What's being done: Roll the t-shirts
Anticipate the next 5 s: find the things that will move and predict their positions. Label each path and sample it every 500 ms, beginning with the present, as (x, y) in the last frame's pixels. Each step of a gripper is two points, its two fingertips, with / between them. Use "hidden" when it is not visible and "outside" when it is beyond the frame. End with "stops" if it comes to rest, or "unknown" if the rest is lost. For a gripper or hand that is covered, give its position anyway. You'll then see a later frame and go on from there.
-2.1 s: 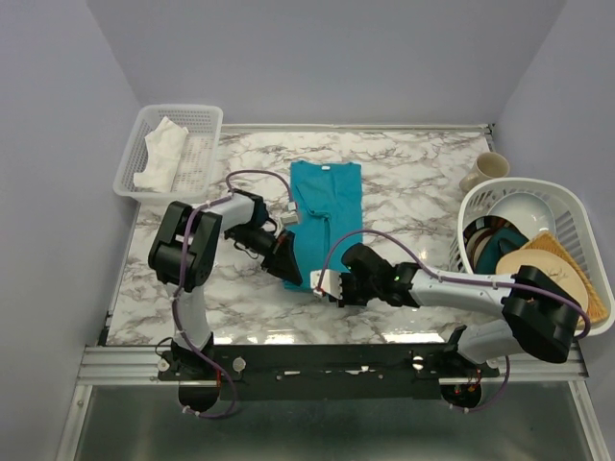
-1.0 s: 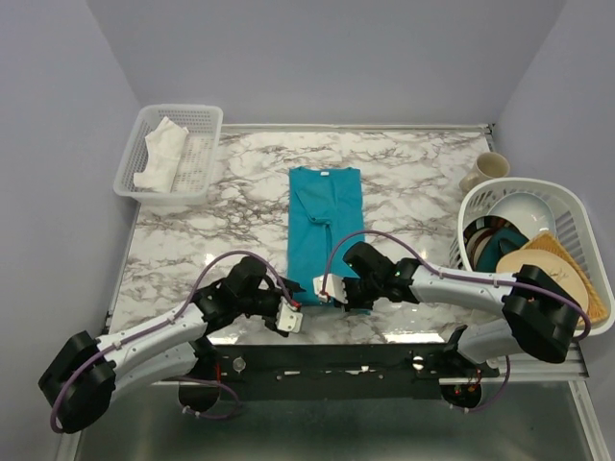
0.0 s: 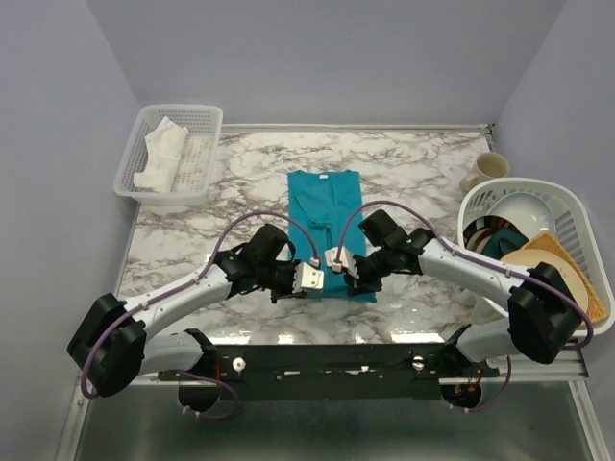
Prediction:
teal t-shirt: (327, 236) (327, 236) (326, 236) (324, 235) (323, 235) (323, 238) (321, 233) (316, 229) stops
robot's left gripper: (306, 296)/(306, 296) (303, 288)/(303, 288) (300, 283)/(300, 283) (298, 281)/(298, 281) (276, 268)/(281, 272) (264, 257)/(269, 280) (297, 276)/(294, 300) (305, 286)/(299, 305) (291, 279)/(286, 298) (296, 270)/(292, 287) (297, 278)/(297, 278)
robot's right gripper: (349, 293)/(349, 293) (350, 291)/(349, 291) (347, 285)/(346, 284) (343, 277)/(343, 277) (339, 272)/(339, 272) (344, 281)/(344, 281) (339, 277)/(339, 277) (330, 268)/(330, 268) (328, 270)/(328, 270) stops

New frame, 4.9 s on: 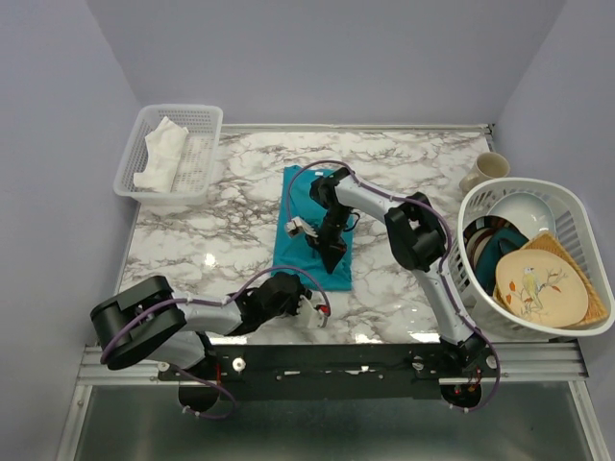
robot's left gripper: (297, 278)/(296, 279) (297, 280)/(297, 280) (300, 289)/(300, 289) (297, 286)/(297, 286) (293, 284)/(293, 284) (300, 275)/(300, 275) (300, 272)/(300, 272) (300, 265)/(300, 265) (283, 255)/(283, 262) (279, 261)/(280, 282) (299, 266)/(297, 285)
robot's right gripper: (328, 273)/(328, 273) (351, 261)/(349, 239) (344, 294)/(337, 261) (335, 307)/(327, 275) (328, 288)/(327, 283) (342, 279)/(342, 279) (343, 276)/(343, 276) (343, 266)/(343, 266) (340, 259)/(340, 259) stops

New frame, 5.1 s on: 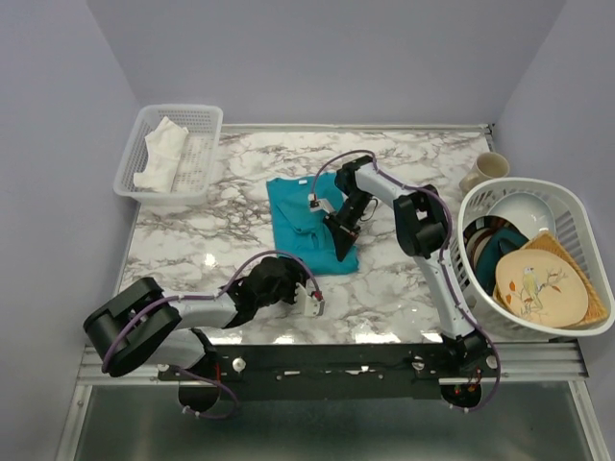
teal t-shirt: (311, 225) (312, 224) (314, 225) (314, 229) (311, 233) (313, 235) (315, 242) (315, 246) (315, 248) (315, 251) (314, 253)
robot's left gripper: (300, 260)/(298, 277) (300, 263)/(300, 265) (300, 266)/(300, 267) (298, 271)/(298, 272) (297, 274)/(297, 275) (295, 270)/(295, 271) (295, 273)/(295, 274) (295, 272)/(295, 273) (283, 271)/(285, 272) (262, 248)/(266, 254) (288, 270)/(285, 297)
robot's right gripper: (339, 261)/(339, 261) (338, 262)/(340, 261) (365, 253)/(372, 236) (348, 282)/(344, 250) (337, 283)/(329, 254) (334, 269)/(333, 267) (336, 274)/(336, 274) (336, 272)/(336, 272) (327, 267)/(327, 267) (337, 273)/(337, 273) (337, 278)/(337, 278)

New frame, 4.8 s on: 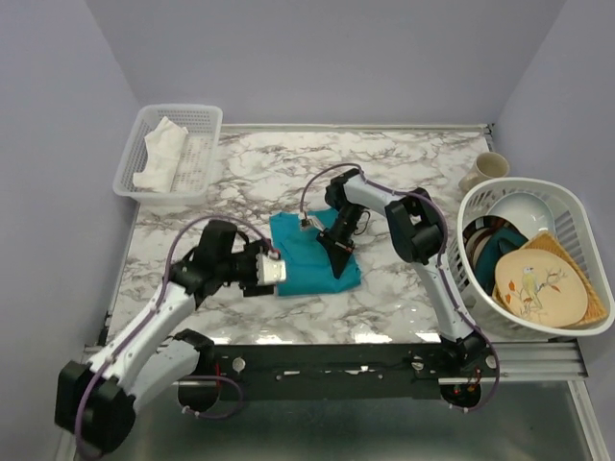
teal t-shirt: (313, 253) (314, 254) (315, 254) (319, 247) (317, 249) (313, 254) (310, 256) (308, 255) (309, 256) (312, 262) (311, 269)
robot's left gripper: (274, 255)/(275, 283) (302, 285)/(295, 306) (297, 277)/(293, 291) (298, 282)/(298, 282) (297, 287)/(297, 287) (296, 289)/(295, 289) (294, 291)/(294, 291) (291, 288)/(291, 288) (290, 287)/(290, 287) (289, 282)/(289, 282) (285, 283)/(285, 283)
robot's right gripper: (336, 277)/(336, 277) (337, 279)/(337, 279) (337, 279)/(337, 279) (334, 273)/(341, 269) (358, 272)/(359, 244) (347, 302)/(336, 271) (338, 287)/(332, 258) (339, 282)/(336, 258) (336, 276)/(335, 275) (344, 285)/(344, 284) (341, 282)/(341, 281)

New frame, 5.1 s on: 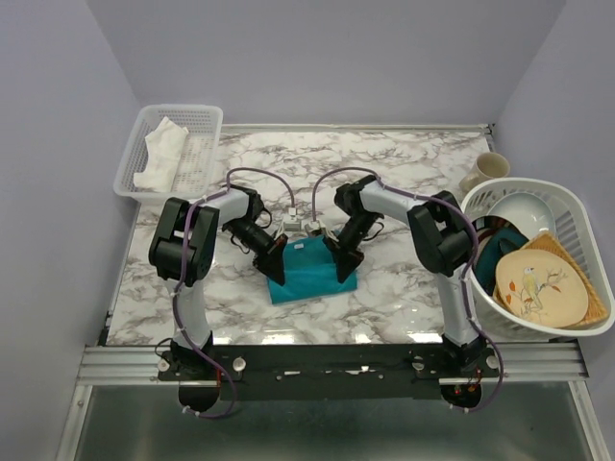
teal t-shirt: (310, 270) (308, 273) (313, 288) (321, 295) (311, 287) (306, 281) (305, 274) (304, 274) (300, 277) (297, 278) (302, 281)
robot's left gripper: (284, 282)/(284, 283) (278, 283)/(278, 284) (260, 251)/(263, 266) (300, 295)/(295, 316) (302, 304)/(298, 323) (285, 303)/(283, 311) (282, 295)/(282, 295) (284, 298)/(284, 298) (288, 301)/(288, 301) (288, 299)/(288, 299) (284, 294)/(284, 294)
robot's right gripper: (339, 280)/(339, 279) (335, 279)/(335, 278) (348, 298)/(348, 298) (350, 294)/(350, 294) (338, 302)/(338, 302) (332, 299)/(333, 299) (328, 292)/(335, 292) (358, 273)/(364, 243) (340, 304)/(331, 272) (329, 295)/(324, 278) (331, 290)/(329, 286)

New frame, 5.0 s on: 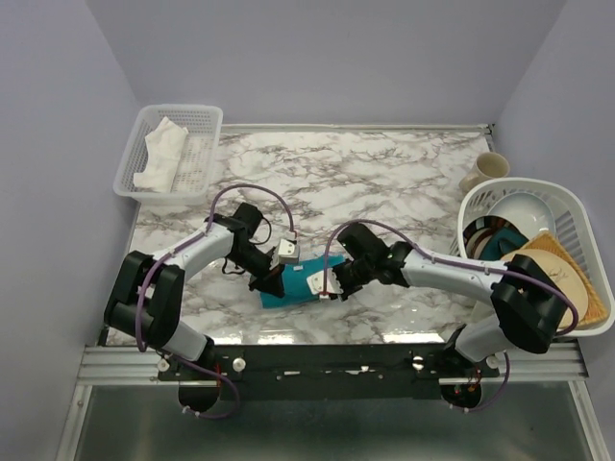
teal t-shirt: (302, 281) (309, 279) (308, 276) (315, 283) (326, 295) (331, 296) (331, 294) (329, 291) (328, 288) (326, 286) (324, 292)
robot's left gripper: (284, 295)/(284, 295) (290, 281)/(290, 281) (287, 278)/(287, 278) (254, 238)/(259, 246) (271, 257)/(269, 281) (307, 307)/(298, 325) (312, 279)/(306, 310) (309, 286)/(301, 317) (309, 289)/(307, 298) (303, 297)/(303, 297) (305, 302)/(304, 303)
robot's right gripper: (330, 289)/(328, 285) (339, 288)/(337, 285) (334, 276)/(332, 274) (337, 280)/(335, 278) (355, 304)/(354, 303) (352, 299)/(353, 299) (351, 298)/(352, 298) (350, 297)/(351, 297) (350, 297)/(351, 297) (354, 274)/(355, 271) (377, 286)/(377, 254)

